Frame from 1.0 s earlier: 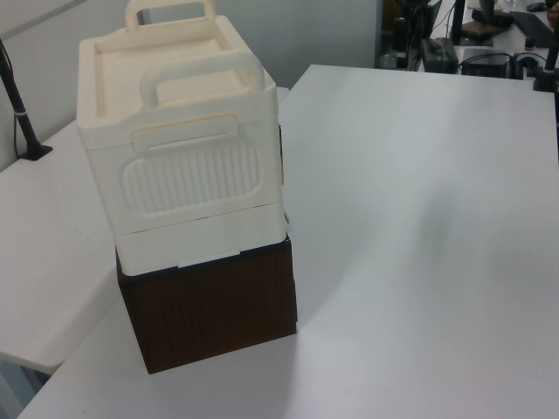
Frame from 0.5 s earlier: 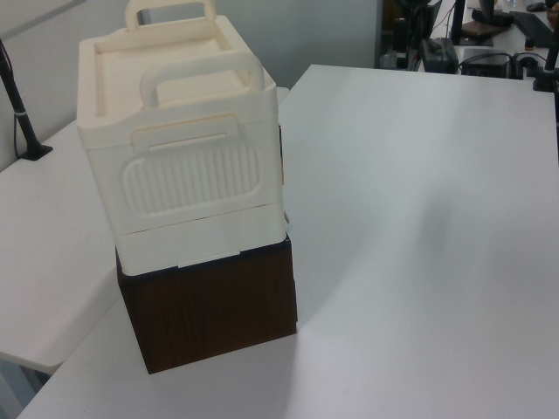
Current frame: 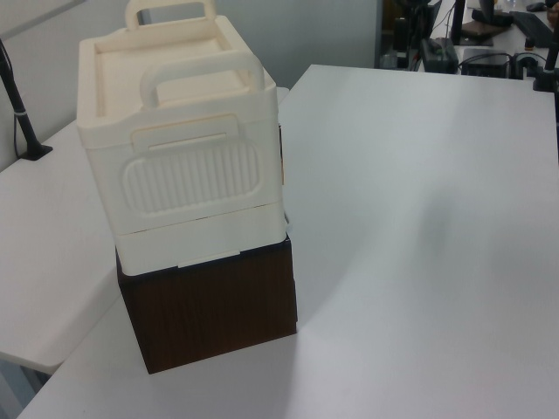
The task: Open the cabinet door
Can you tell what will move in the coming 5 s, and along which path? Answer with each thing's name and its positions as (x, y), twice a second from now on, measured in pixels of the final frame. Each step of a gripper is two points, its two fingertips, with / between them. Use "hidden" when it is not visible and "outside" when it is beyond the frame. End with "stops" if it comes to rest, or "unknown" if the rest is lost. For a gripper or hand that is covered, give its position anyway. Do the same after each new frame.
cream cabinet door: (264, 126) (264, 126) (264, 126) (264, 126) (264, 126) (264, 126) (264, 126) (264, 126) (277, 124) (299, 112) (305, 108)
gripper: (416, 48)/(404, 67) (401, 52)/(393, 70) (374, 75)/(375, 96) (329, 94)/(334, 117) (290, 123)/(295, 149) (287, 139)/(291, 160) (278, 144)/(281, 159) (279, 151)/(280, 156) (309, 143)/(310, 149) (360, 75)/(365, 98) (380, 37)/(386, 58)

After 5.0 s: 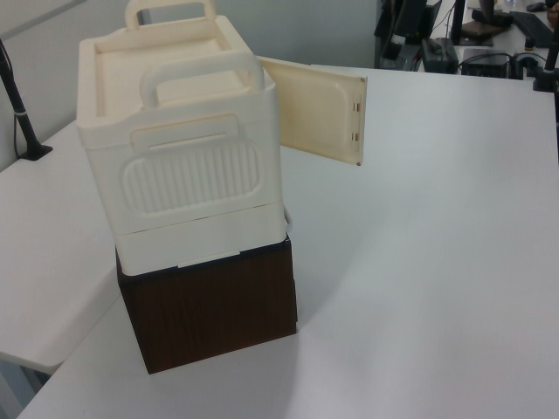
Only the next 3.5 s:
cream cabinet door: (306, 107) (306, 106) (308, 104) (307, 88) (300, 75) stops
gripper: (380, 38)/(387, 58) (358, 77)/(371, 101) (342, 97)/(352, 121) (350, 74)/(350, 96) (375, 62)/(369, 81) (381, 59)/(372, 77) (369, 61)/(359, 79) (386, 57)/(374, 74)

